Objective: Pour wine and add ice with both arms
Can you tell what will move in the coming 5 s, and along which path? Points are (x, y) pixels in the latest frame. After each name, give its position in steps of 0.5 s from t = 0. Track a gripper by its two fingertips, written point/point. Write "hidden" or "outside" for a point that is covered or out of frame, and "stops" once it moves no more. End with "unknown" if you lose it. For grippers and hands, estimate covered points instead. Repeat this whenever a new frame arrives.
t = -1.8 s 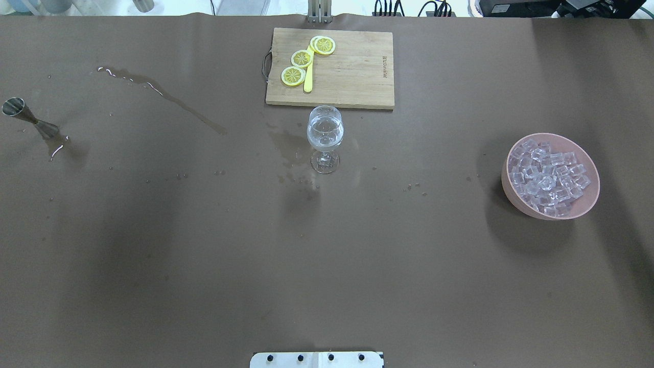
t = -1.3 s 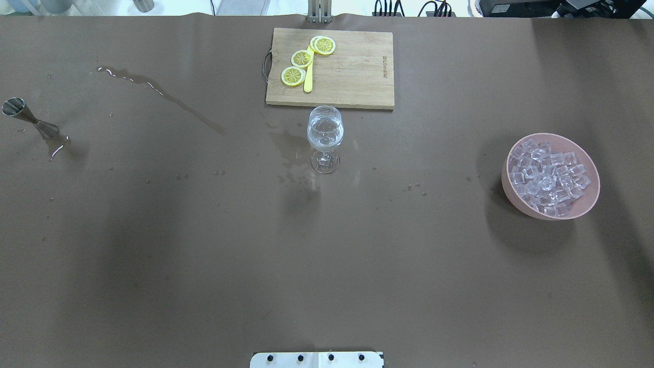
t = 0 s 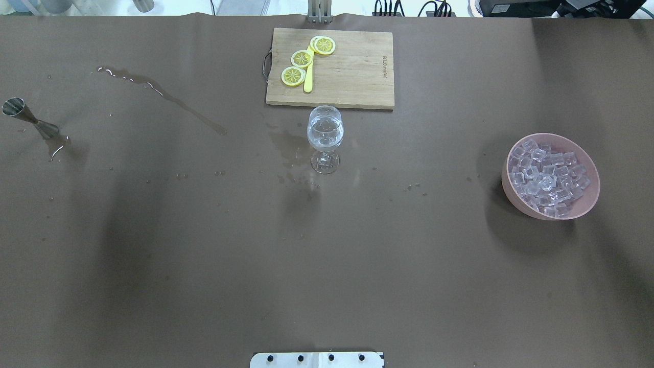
robot's left gripper: outside outside outside/(3, 96) outside/(23, 107) outside/(33, 117) (6, 115)/(41, 124) (14, 115)/(49, 123) (24, 116)/(53, 123) (26, 118)/(51, 124) (30, 118)/(49, 123) (34, 118)/(48, 121)
robot's right gripper: outside (635, 133)/outside (586, 131)/(632, 134) (561, 134)/(606, 136) (556, 148)/(598, 149) (537, 160)/(578, 161) (528, 166)/(569, 165) (529, 168)/(570, 168) (529, 172)/(569, 172) (531, 176)/(571, 176) (530, 180)/(566, 179)

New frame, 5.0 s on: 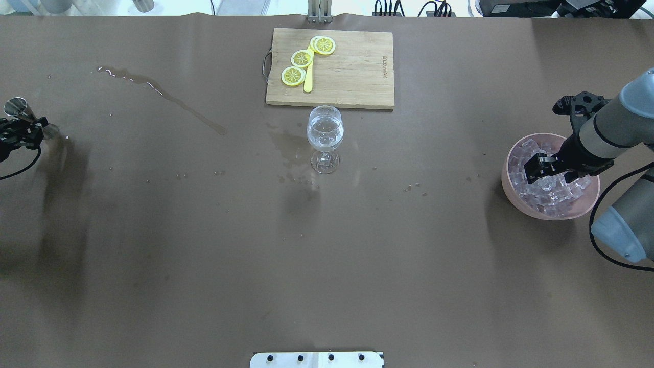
steel jigger: (32, 119) (34, 118) (39, 108) (21, 74) (8, 37) hidden hidden hidden hidden hidden (284, 83)
clear ice cube: (547, 182) (547, 182) (547, 183) (546, 183) (545, 183) (540, 181) (539, 174) (545, 159) (541, 147) (533, 136) (531, 130)
robot's left gripper: (34, 118)/(48, 121) (38, 118)/(46, 120) (43, 110)/(51, 112) (25, 74)/(35, 76) (4, 29)/(15, 31) (37, 20)/(49, 23) (126, 31)/(137, 35) (175, 51)/(186, 57) (209, 65)/(220, 71) (245, 76)/(255, 82) (278, 88)/(288, 93)
robot's right gripper: (530, 180)/(566, 179) (532, 180)/(561, 180) (534, 181)/(557, 180) (535, 180)/(554, 180) (535, 180)/(551, 180) (528, 179)/(542, 178) (531, 171)/(545, 171) (538, 158)/(552, 159) (533, 143)/(548, 144) (522, 131)/(537, 132) (521, 127)/(537, 128)

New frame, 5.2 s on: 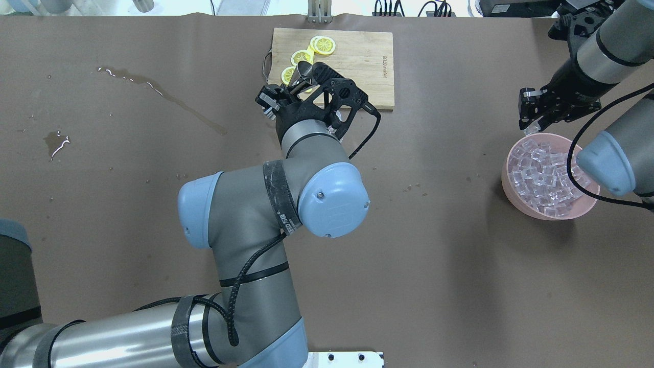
steel jigger: (289, 87) (290, 93) (286, 95) (288, 97) (286, 105) (291, 115) (289, 116) (295, 114) (292, 112) stops
robot's left gripper: (282, 90)/(291, 95) (282, 93)/(291, 99) (276, 93)/(284, 99) (279, 93)/(286, 99) (278, 104)/(284, 110) (283, 112)/(289, 118) (280, 113)/(285, 120) (287, 110)/(291, 116) (283, 108)/(288, 115) stops
robot's right gripper: (522, 126)/(537, 127) (523, 124)/(539, 125) (524, 123)/(540, 124) (525, 122)/(540, 124) (526, 121)/(541, 123) (526, 121)/(541, 122) (526, 121)/(541, 122) (526, 121)/(541, 122) (525, 120)/(541, 122) (525, 120)/(540, 121) (517, 113)/(533, 115)

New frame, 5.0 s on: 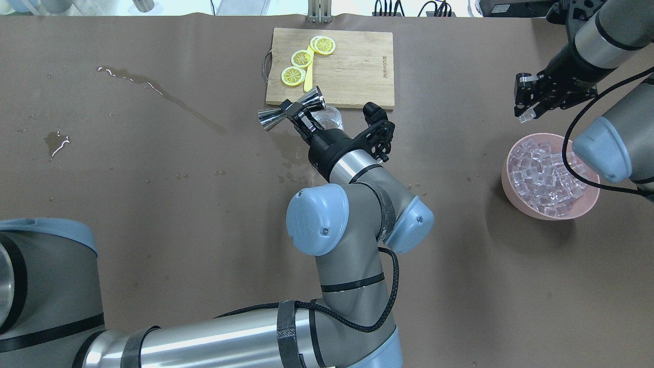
steel jigger: (292, 108) (289, 96) (234, 70) (167, 56) (109, 61) (76, 79) (56, 100) (30, 100) (14, 101) (16, 108) (19, 115)
clear ice cube: (526, 117) (513, 109) (494, 107) (461, 106) (422, 101) (380, 92) (357, 83) hidden hidden hidden (320, 109)
robot's left gripper: (285, 104)/(289, 111) (281, 95)/(288, 102) (226, 70)/(236, 76) (165, 50)/(176, 55) (107, 58)/(117, 61) (75, 84)/(84, 86) (59, 102)/(68, 103) (31, 101)/(39, 103) (14, 103)/(22, 104) (7, 108)/(16, 109) (16, 117)/(25, 118)
robot's right gripper: (517, 113)/(532, 114) (504, 105)/(520, 107) (485, 104)/(501, 107) (451, 104)/(467, 108) (410, 96)/(427, 101) (372, 89)/(388, 94) (349, 81)/(365, 86) (337, 84)/(353, 89) (319, 95)/(334, 99) (312, 105)/(328, 109) (318, 108)/(333, 113)

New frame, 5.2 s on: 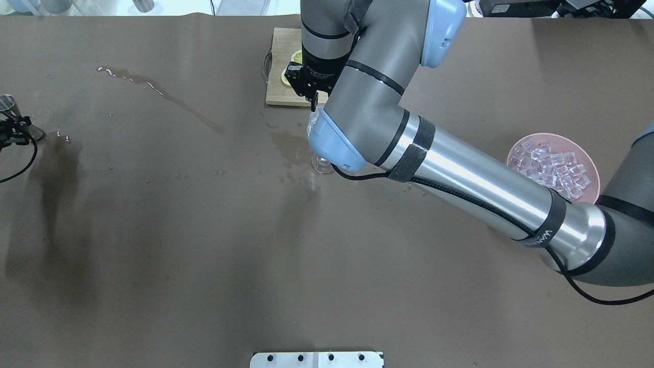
clear ice cube: (320, 109) hidden hidden (325, 130) stops
robot's left gripper: (20, 119)/(29, 120) (23, 120)/(31, 121) (16, 121)/(40, 124) (2, 143)/(33, 148) outside outside outside outside outside outside outside
robot's right gripper: (318, 108)/(333, 113) (317, 108)/(334, 113) (310, 103)/(345, 113) (339, 78)/(378, 86) (407, 48)/(446, 52) (479, 30)/(519, 31) (562, 53)/(601, 50) (645, 84)/outside outside outside outside

